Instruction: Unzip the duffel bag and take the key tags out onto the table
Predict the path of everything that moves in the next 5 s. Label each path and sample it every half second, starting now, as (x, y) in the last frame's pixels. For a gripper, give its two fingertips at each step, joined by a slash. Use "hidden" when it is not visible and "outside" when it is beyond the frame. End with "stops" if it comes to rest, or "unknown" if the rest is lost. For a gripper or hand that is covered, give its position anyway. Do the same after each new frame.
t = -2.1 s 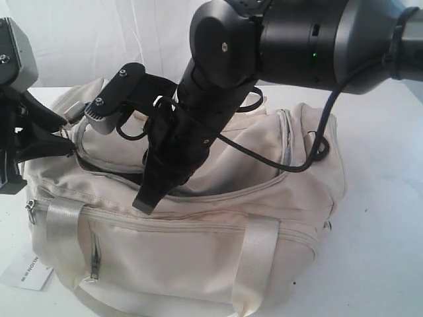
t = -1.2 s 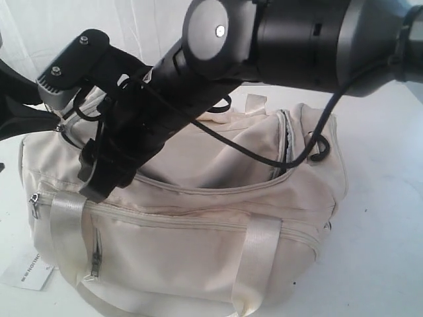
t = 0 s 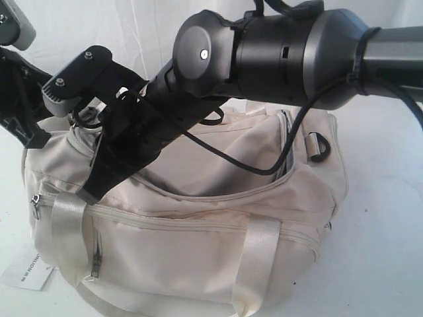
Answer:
robot's left gripper: (59, 85)/(78, 104) (94, 72)/(95, 74) (102, 85)/(103, 87) (68, 115)/(99, 119) (82, 134)/(108, 136) (94, 143)/(101, 144) (95, 107)/(98, 107) (105, 88)/(108, 88) (116, 73)/(119, 73) (127, 60)/(130, 60) (113, 56)/(127, 58)
robot's right gripper: (97, 171)/(99, 168) (90, 183)/(92, 180) (90, 185)/(93, 182) (92, 189)/(95, 186) (92, 190)/(95, 186) (93, 190)/(95, 187) (92, 189)/(95, 186) (92, 188)/(95, 185) (91, 187)/(94, 183) (91, 185)/(93, 182) (93, 194)/(96, 191)

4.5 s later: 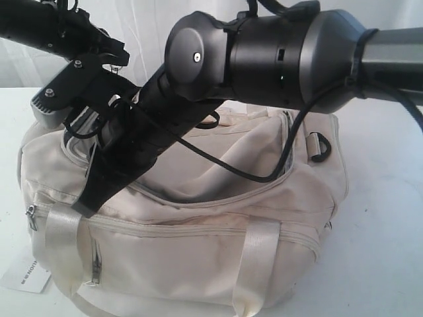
beige duffel bag: (184, 202) (184, 203) (184, 204) (184, 204) (184, 204) (184, 203) (184, 202) (184, 203) (184, 201) (184, 195) (184, 192)
robot's left gripper: (127, 60)/(130, 60) (113, 56)/(127, 58) (76, 39)/(94, 44) (3, 112)/(5, 113) (12, 145)/(15, 146) (14, 147)/(17, 148) stops
robot's right gripper: (91, 185)/(93, 182) (93, 194)/(96, 191) (82, 210)/(100, 185) (125, 163)/(149, 124) (122, 187)/(145, 150) (125, 174)/(141, 147) (125, 156)/(135, 140) (142, 197)/(160, 163) (171, 180)/(174, 175) (191, 65)/(192, 64) (187, 64)/(206, 35)

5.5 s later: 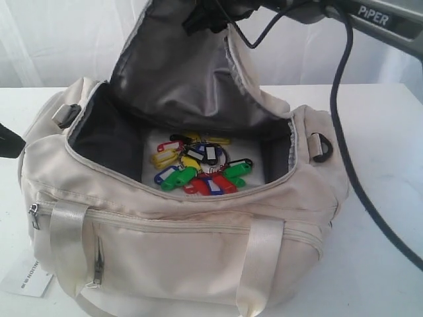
beige duffel bag: (184, 182) (184, 195) stops
bunch of colourful key tags: (200, 167) (200, 167) (200, 167) (200, 167) (202, 166) (205, 157) (216, 108) (274, 47) (356, 82) (400, 183) (391, 233)
robot's right gripper: (217, 21)/(245, 1) (216, 49)/(248, 25) (200, 122)/(201, 122) (211, 70)/(211, 70) (168, 189)/(194, 163) (185, 139)/(188, 136) (196, 76)/(199, 72) outside (366, 34)/(373, 29) (410, 156)/(417, 151) (385, 193)/(391, 190)

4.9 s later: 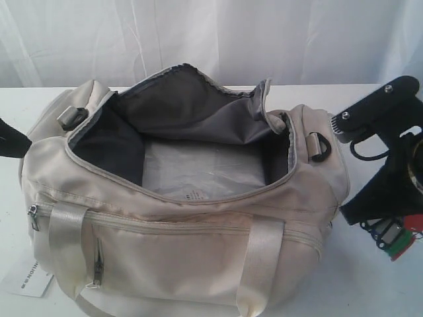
beige duffel bag: (184, 195) (184, 195) (177, 193) (163, 189) (156, 188) stops
bunch of colourful key tags: (398, 229) (366, 247) (339, 238) (324, 232) (321, 229) stops
robot's left gripper: (25, 147)/(27, 148) (26, 147)/(29, 148) (28, 147)/(31, 148) (28, 148)/(31, 149) (30, 147)/(32, 148) (49, 125)/(52, 125) (49, 125)/(52, 125) (47, 122)/(50, 123) outside outside outside
robot's right gripper: (395, 189)/(402, 186) (346, 217)/(351, 214) (295, 214)/(300, 211) (285, 198)/(289, 196) (281, 171)/(323, 158) (342, 104)/(342, 104) stops

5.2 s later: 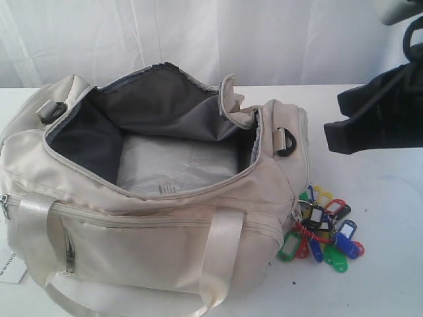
robot's right gripper: (344, 103)/(344, 103) (344, 103)/(344, 103) (344, 103)/(344, 103) (344, 103)/(344, 103) (344, 103)/(344, 103) (344, 103)/(344, 103) (346, 101)/(346, 101) (389, 156)/(389, 156) outside outside outside

